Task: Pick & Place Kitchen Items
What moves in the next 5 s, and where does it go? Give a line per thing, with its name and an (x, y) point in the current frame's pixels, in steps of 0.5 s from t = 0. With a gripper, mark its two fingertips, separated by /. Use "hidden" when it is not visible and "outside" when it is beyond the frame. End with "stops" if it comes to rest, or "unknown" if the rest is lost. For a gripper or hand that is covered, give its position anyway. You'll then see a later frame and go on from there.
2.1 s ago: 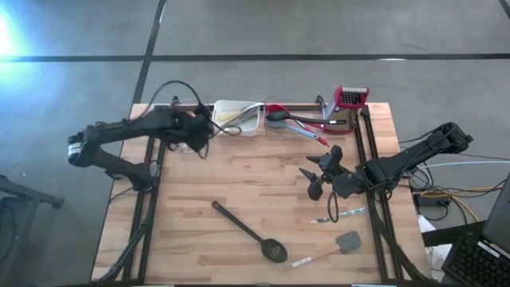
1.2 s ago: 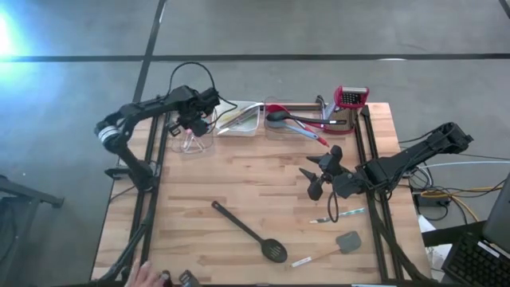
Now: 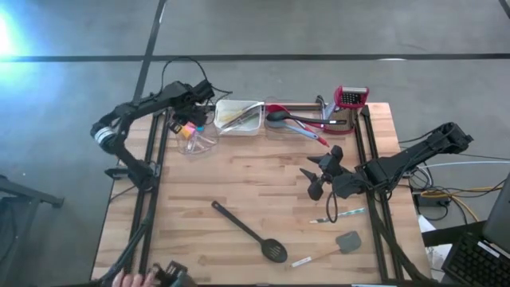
black slotted spoon: (252, 233) (252, 233) (252, 233) (252, 233) (252, 233) (252, 233) (252, 233) (252, 233) (252, 233) (252, 230) (255, 211)
robot's left gripper: (186, 114)/(182, 119) (199, 137)/(200, 145) (185, 158)/(187, 162) (187, 149)/(188, 154) (184, 153)/(185, 158) (211, 181)/(211, 186) (230, 204)/(227, 208) (233, 212)/(229, 218) (234, 211)/(229, 220) (233, 213)/(229, 218) (232, 198)/(230, 203)
robot's right gripper: (301, 169)/(307, 159) (301, 169)/(307, 159) (300, 169)/(307, 159) (300, 169)/(307, 159) (300, 170)/(306, 161) (300, 170)/(306, 160) (300, 170)/(306, 160) (300, 171)/(306, 161) (300, 171)/(306, 161) (300, 171)/(306, 161) (299, 182)/(303, 170)

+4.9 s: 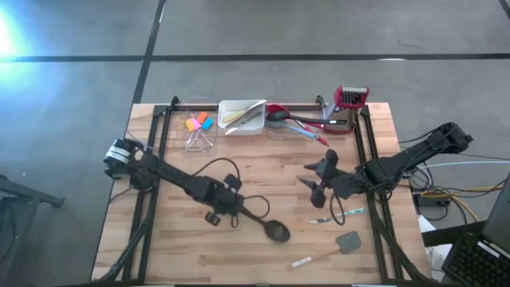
black slotted spoon: (253, 217) (259, 189) (257, 182) (272, 175) (288, 169) (295, 166) (296, 165) (297, 160) (301, 138) (305, 116) (305, 116)
robot's left gripper: (232, 201)/(230, 205) (236, 185)/(236, 189) (237, 184)/(237, 189) (259, 164)/(259, 169) (290, 167)/(289, 173) (298, 166)/(297, 171) (300, 164)/(299, 170) (300, 164)/(299, 169) (297, 155)/(295, 169) (275, 140)/(275, 155) (250, 122)/(254, 139)
robot's right gripper: (299, 179)/(304, 167) (298, 187)/(300, 177) (299, 186)/(301, 175) (297, 181)/(300, 171) (296, 177)/(298, 167) (295, 174)/(298, 165) (293, 169)/(296, 160) (289, 165)/(290, 161) (296, 151)/(298, 147) (316, 123)/(318, 120) (319, 132)/(321, 129)

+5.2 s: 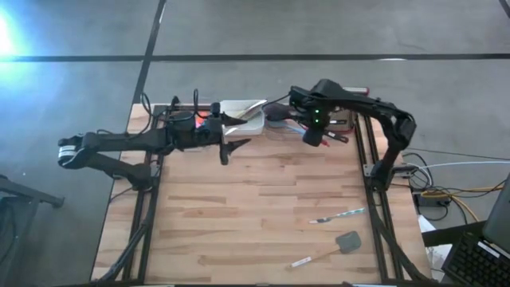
robot's left gripper: (247, 122)/(250, 139) (247, 124)/(250, 140) (247, 124)/(250, 140) (247, 125)/(250, 141) (247, 125)/(250, 141) (246, 128)/(249, 144) (245, 132)/(248, 147) (243, 139)/(245, 154) stops
robot's right gripper: (318, 134)/(320, 131) (324, 134)/(326, 131) (324, 134)/(327, 129) (319, 130)/(323, 123) (310, 141)/(314, 133) (316, 205)/(316, 197) (324, 238)/(323, 229) (318, 250)/(318, 241) (333, 253)/(333, 245) (336, 254)/(336, 246) (337, 251)/(336, 244)

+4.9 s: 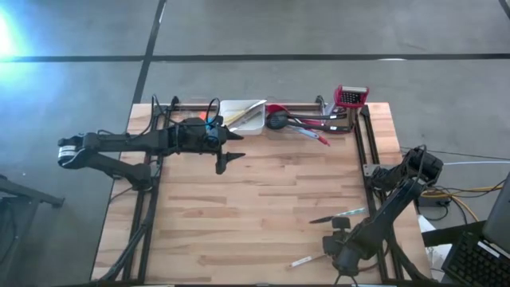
gray spatula with wooden handle: (327, 251) (324, 250) (320, 245) (315, 235) (310, 217) (305, 199) (304, 194) (303, 194) (302, 193) (301, 187) (282, 160)
robot's left gripper: (243, 138)/(245, 154) (243, 138)/(245, 153) (243, 138)/(245, 153) (244, 147)/(245, 162) (257, 167)/(256, 183) (273, 179)/(271, 194) (279, 182)/(278, 197) (280, 184)/(279, 195) (280, 188)/(279, 190) (278, 180)/(278, 183) (265, 157)/(266, 160)
robot's right gripper: (337, 252)/(336, 245) (337, 250)/(336, 244) (333, 253)/(333, 250) (333, 228)/(333, 226) (322, 211)/(322, 209) (319, 198)/(319, 195) (317, 195)/(317, 192) (313, 193)/(313, 191) (313, 193)/(313, 191) (311, 196)/(312, 187) (308, 194)/(310, 184)

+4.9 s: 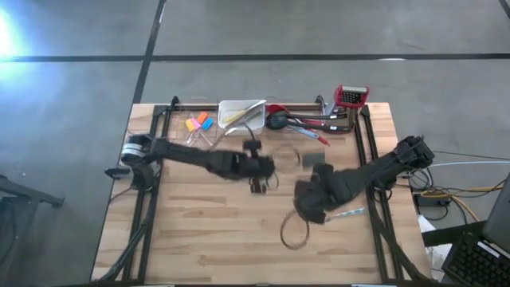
gray spatula with wooden handle: (286, 163) (264, 144) (215, 102) (207, 101) (199, 100) (200, 104) (202, 107) stops
robot's left gripper: (267, 164)/(267, 166) (247, 146)/(248, 148) (213, 120)/(215, 121) (198, 114)/(200, 115) (198, 117)/(200, 118) (199, 124)/(201, 124) (199, 122)/(204, 123) (199, 119)/(205, 121) (209, 112)/(214, 114) (222, 133)/(224, 136) (231, 156)/(233, 161)
robot's right gripper: (310, 196)/(312, 186) (303, 170)/(307, 162) (306, 173)/(309, 166) (304, 171)/(308, 163) (304, 170)/(307, 163) (304, 170)/(307, 163) (304, 170)/(307, 163) (304, 170)/(307, 163) (305, 172)/(308, 166) (315, 196)/(315, 192) (346, 214)/(347, 209)

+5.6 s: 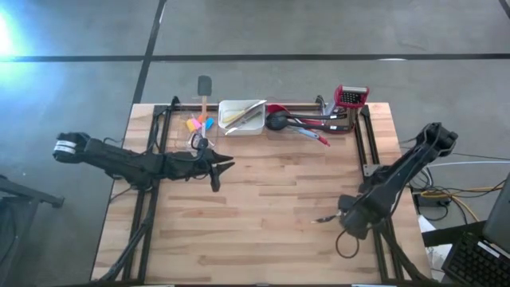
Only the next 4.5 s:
table knife with blue patterned handle: (338, 216) (336, 216) (334, 217) (334, 217) (330, 215) (320, 208) (309, 201) (302, 192) (296, 185) (292, 189)
robot's left gripper: (233, 158)/(235, 163) (233, 158)/(235, 163) (234, 157)/(235, 162) (234, 157)/(235, 162) (234, 157)/(235, 162) (234, 157)/(235, 162) (234, 159)/(235, 163) (243, 162)/(244, 167) (269, 170)/(269, 178) (287, 178)/(286, 189)
robot's right gripper: (358, 219)/(360, 211) (360, 218)/(362, 211) (353, 213)/(354, 207) (353, 214)/(353, 207) (349, 215)/(349, 210) (340, 220)/(340, 219) (319, 211)/(319, 211) (304, 194)/(304, 193) (298, 187)/(298, 186) (293, 190)/(293, 190)

